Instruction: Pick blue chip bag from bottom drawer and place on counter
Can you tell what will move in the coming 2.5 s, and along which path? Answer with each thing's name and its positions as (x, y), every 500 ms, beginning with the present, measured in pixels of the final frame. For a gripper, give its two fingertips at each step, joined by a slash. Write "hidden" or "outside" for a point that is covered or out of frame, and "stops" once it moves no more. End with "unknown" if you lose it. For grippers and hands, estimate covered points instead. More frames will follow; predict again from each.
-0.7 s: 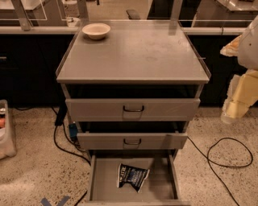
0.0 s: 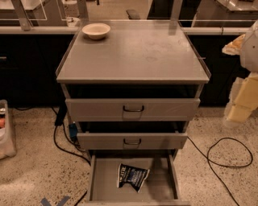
white robot gripper with yellow fingers: (223, 51)/(229, 124) (216, 70)/(216, 151) (202, 104)/(200, 177) (193, 127)/(192, 194) (189, 129)/(189, 196) (172, 141)/(175, 196)

